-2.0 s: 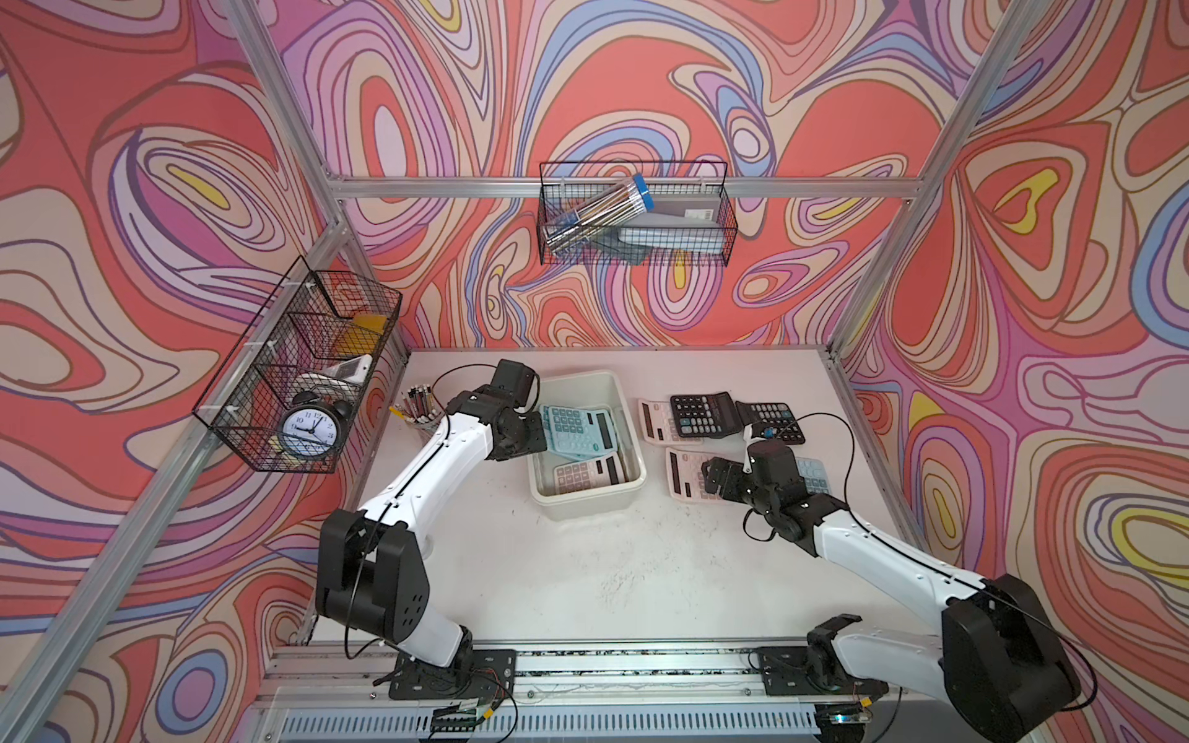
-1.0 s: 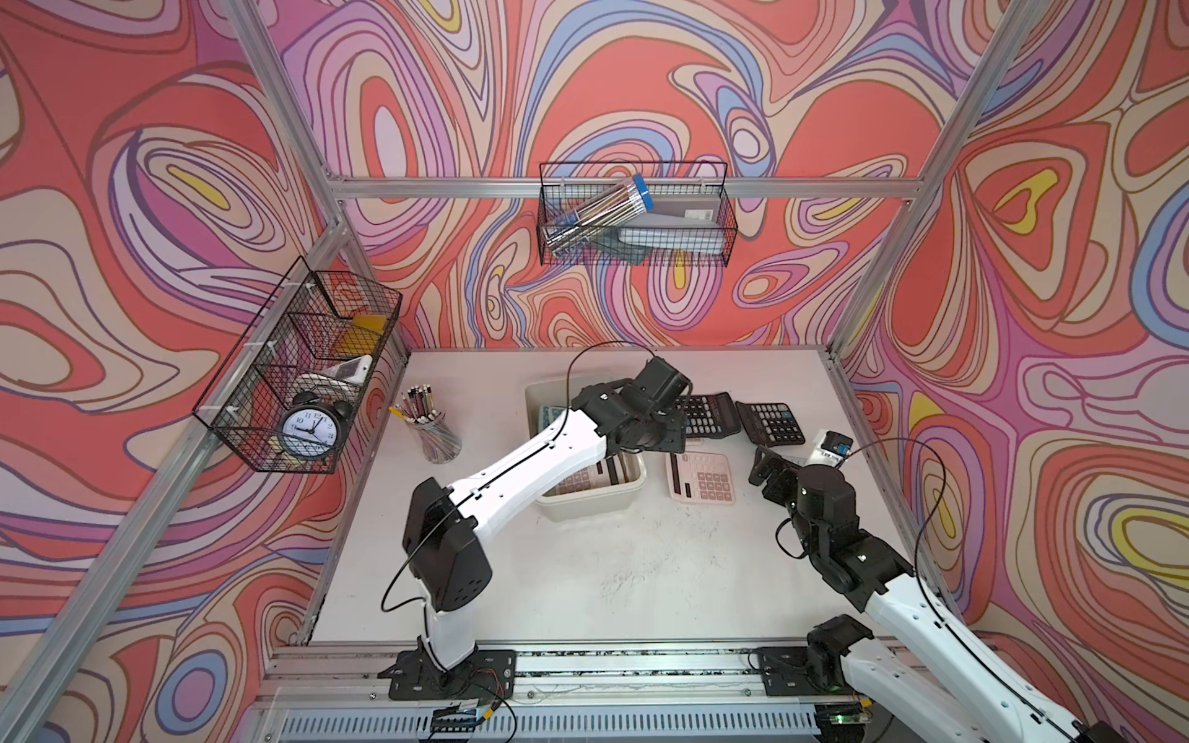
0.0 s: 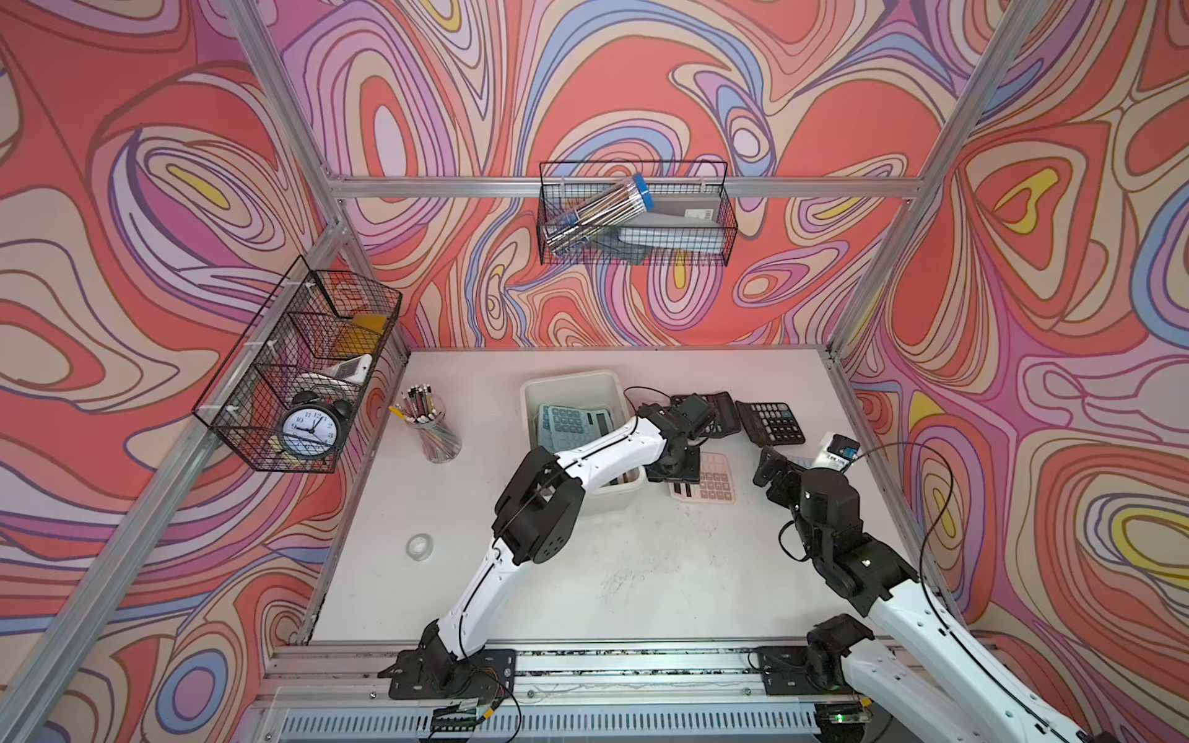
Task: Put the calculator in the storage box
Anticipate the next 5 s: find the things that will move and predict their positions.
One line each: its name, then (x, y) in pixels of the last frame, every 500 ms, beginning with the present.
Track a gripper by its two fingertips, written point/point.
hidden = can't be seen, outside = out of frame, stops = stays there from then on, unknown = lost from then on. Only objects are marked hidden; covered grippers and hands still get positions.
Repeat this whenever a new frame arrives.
pink calculator: (700, 477) (700, 464) (699, 451) (667, 439) (616, 439) (590, 457) (587, 472) stops
robot's left gripper: (668, 478)/(694, 479) (693, 474)/(697, 474) (678, 452)/(683, 452) (637, 441)/(642, 441) (584, 442)/(589, 440) (562, 462)/(567, 461) (559, 482)/(564, 480) (551, 489)/(570, 485) (533, 462)/(579, 455) (510, 471)/(557, 465) (498, 466)/(546, 460)
robot's right gripper: (767, 450)/(813, 471) (767, 450)/(813, 471) (766, 450)/(812, 472) (762, 452)/(808, 473) (758, 453)/(804, 473) (755, 453)/(801, 473) (752, 454)/(798, 474) (750, 454)/(795, 473) (743, 457)/(788, 474) (727, 457)/(771, 471) (708, 432)/(748, 444)

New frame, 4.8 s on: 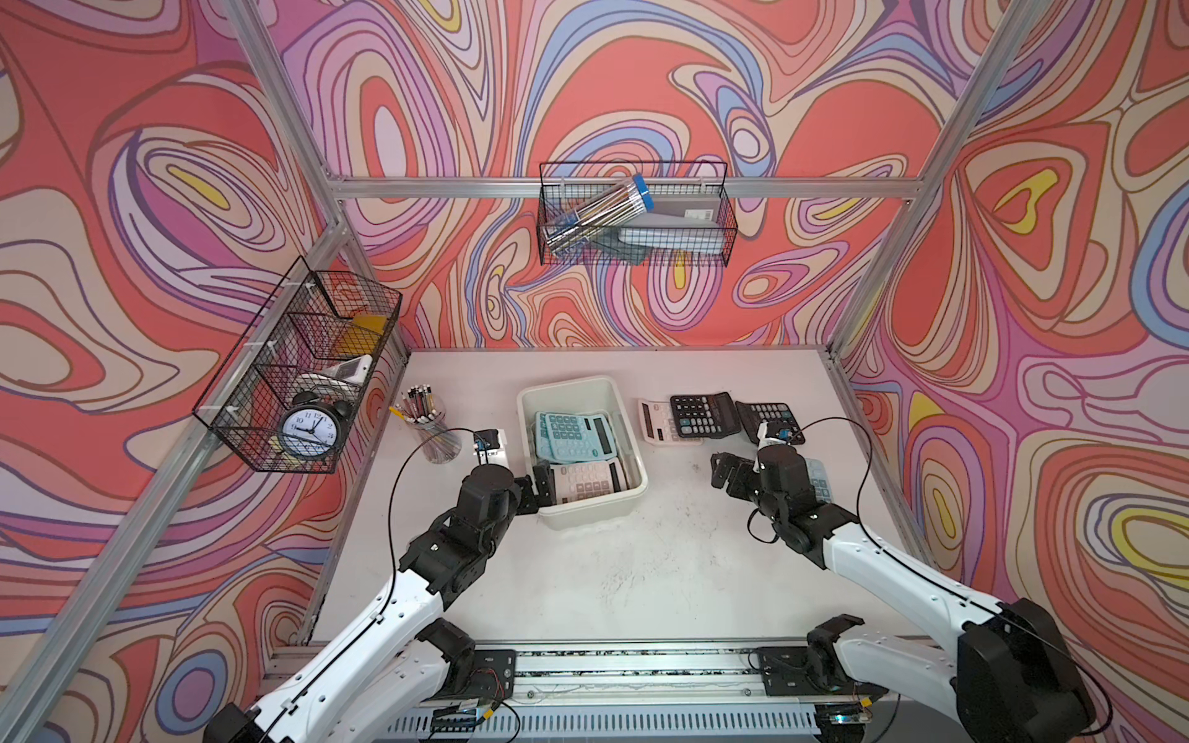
black calculator: (704, 414) (704, 414) (702, 414) (699, 411) (696, 408) (693, 418) (670, 407) (632, 405) (583, 409) (575, 423) (574, 429)
robot's right gripper: (714, 457)/(757, 468) (722, 404)/(754, 420) (722, 414)/(748, 430) (715, 411)/(734, 424) (715, 418)/(722, 423) (716, 424)/(718, 427) (700, 413)/(702, 416) (662, 406)/(665, 409) (611, 412)/(615, 414) (595, 424)/(600, 426) (595, 427)/(600, 429)

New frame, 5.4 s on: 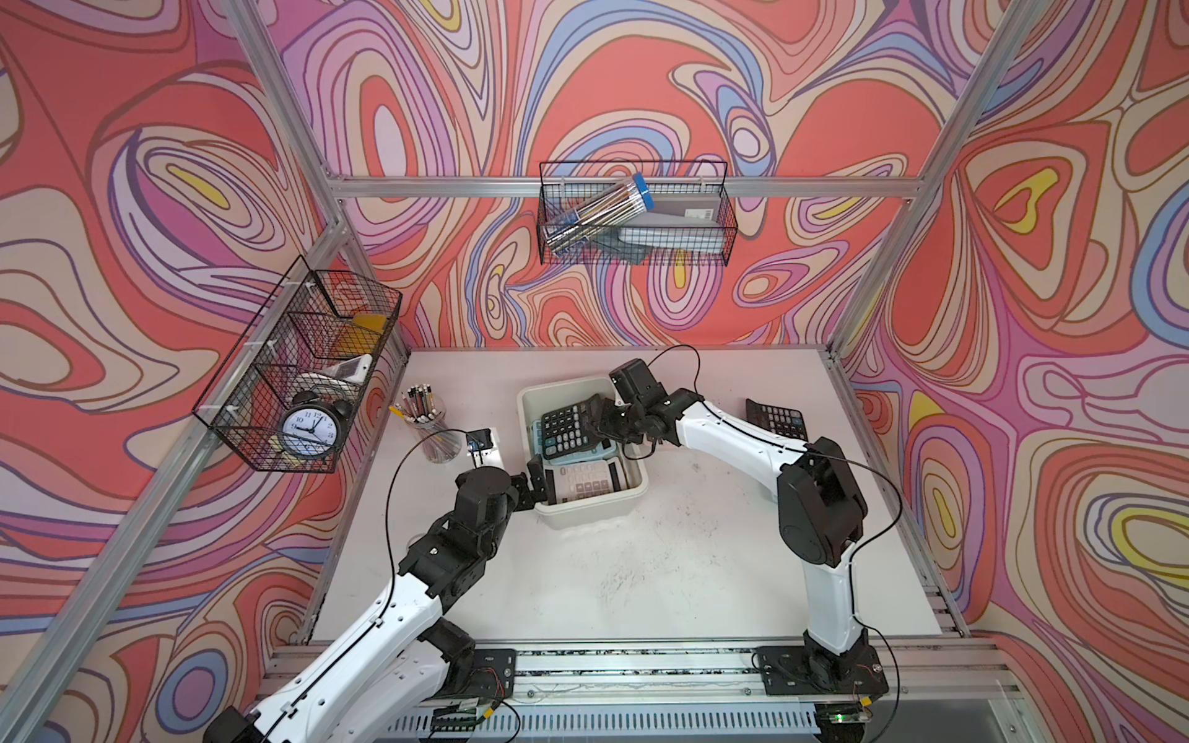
robot's right gripper: (590, 424)/(603, 428) (585, 414)/(606, 420) (590, 401)/(625, 409) (614, 432)/(646, 438) (593, 442)/(618, 449) (606, 427)/(636, 432) (633, 424)/(666, 425) (630, 431)/(661, 426) (648, 433)/(672, 426) (654, 432)/(674, 425) (668, 421)/(673, 419)

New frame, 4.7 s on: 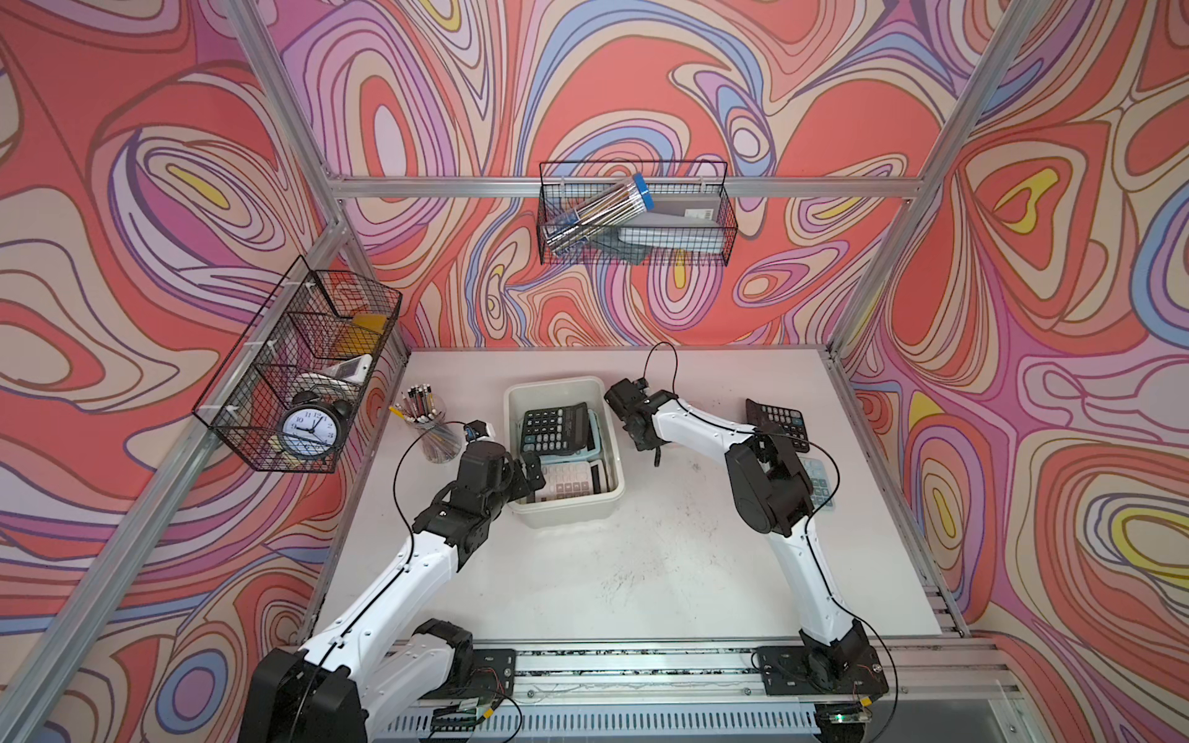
pink calculator: (671, 420) (671, 421) (674, 424) (669, 422) (658, 417) (648, 407) (614, 424) (591, 446) (579, 471) stops
robot's left gripper: (495, 473)/(538, 458) (495, 473)/(538, 458) (494, 474)/(537, 458) (493, 476)/(535, 459) (507, 474)/(546, 459) (527, 473)/(563, 459) (512, 468)/(550, 455) (497, 472)/(537, 455) stops
robot's right gripper: (658, 433)/(673, 428) (671, 425)/(677, 423) (669, 432)/(675, 431) (667, 424)/(674, 423) (653, 426)/(659, 426) (652, 415)/(659, 416) (618, 427)/(624, 428) (590, 448)/(597, 448) (591, 464)/(598, 464) (586, 468)/(594, 468) (567, 480)/(585, 478)

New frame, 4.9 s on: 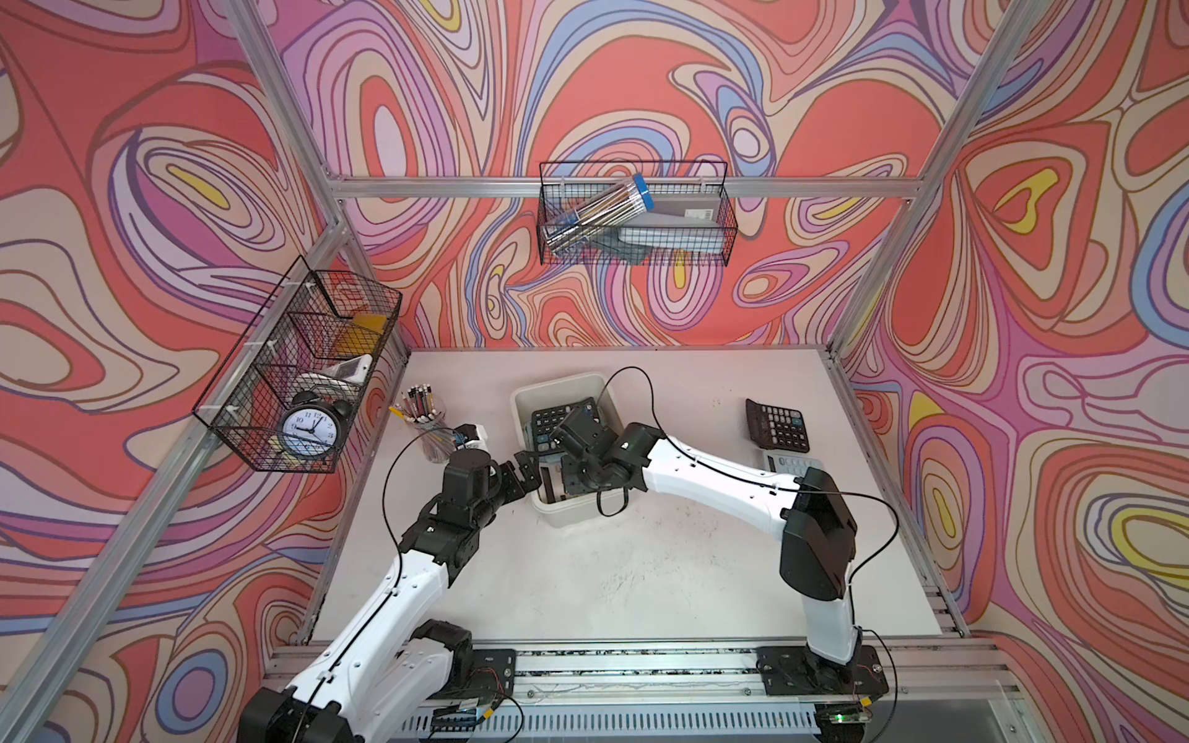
light blue calculator: (799, 481) (799, 481) (799, 481) (799, 481) (799, 481) (799, 481) (795, 480) (765, 476) (736, 471) (725, 467) (719, 465)
robot's left gripper: (496, 472)/(536, 455) (500, 470)/(540, 456) (509, 463)/(548, 454) (534, 469)/(575, 469) (531, 467)/(573, 467) (531, 466)/(573, 466) (530, 465)/(572, 465) (529, 463)/(571, 465) (529, 463)/(571, 464) (571, 432)/(613, 433) (660, 422)/(700, 422)
robot's right gripper: (569, 478)/(585, 476) (545, 483)/(590, 475) (594, 442)/(638, 440) (672, 435)/(714, 444) (746, 438)/(786, 461) (802, 444)/(839, 476) (804, 461)/(836, 495) (787, 451)/(813, 484) (744, 460)/(769, 491) (743, 457)/(766, 487) (731, 461)/(747, 484)

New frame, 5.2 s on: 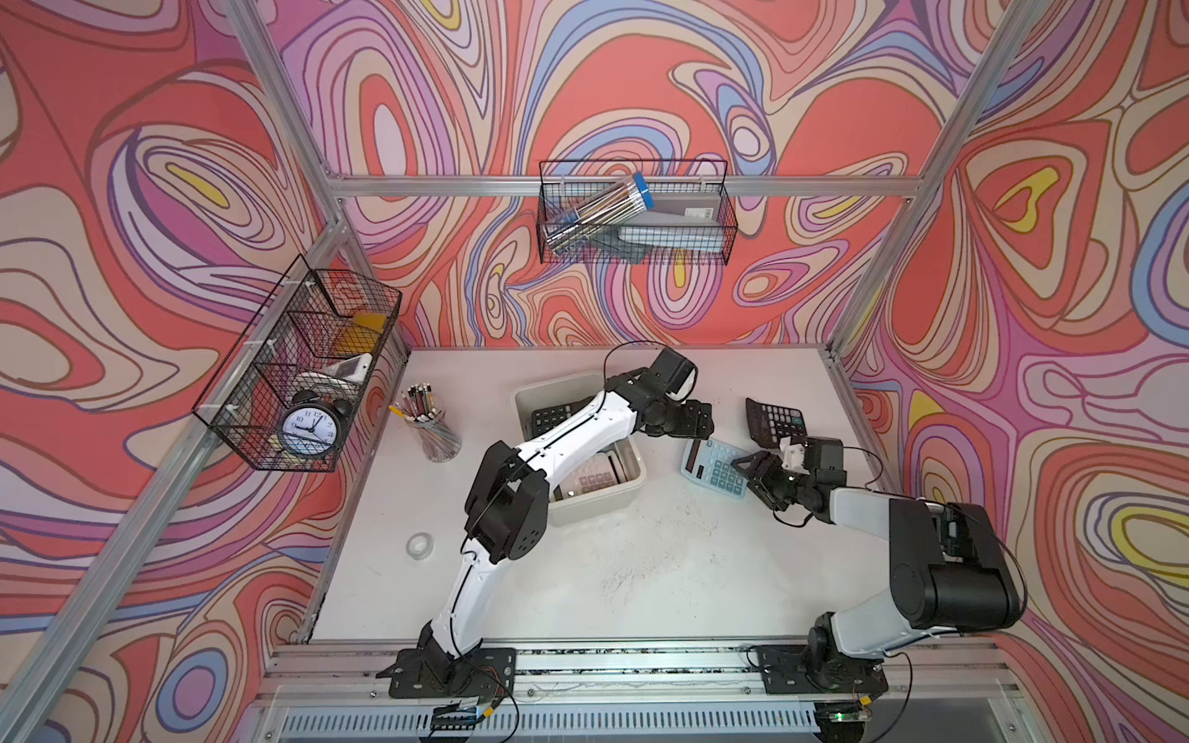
light blue calculator: (717, 464) (714, 464) (715, 463) (718, 463) (704, 446) (683, 429) (641, 437) (589, 435) (584, 459) (586, 467) (589, 472)
robot's left gripper: (678, 429)/(713, 430) (682, 442)/(708, 442) (690, 453)/(703, 451) (698, 453)/(702, 452) (690, 432)/(695, 431) (663, 416)/(668, 416) (615, 432)/(621, 431) (564, 433)/(569, 432) (560, 460)/(565, 458) (562, 467)/(567, 465) (557, 471)/(570, 465)

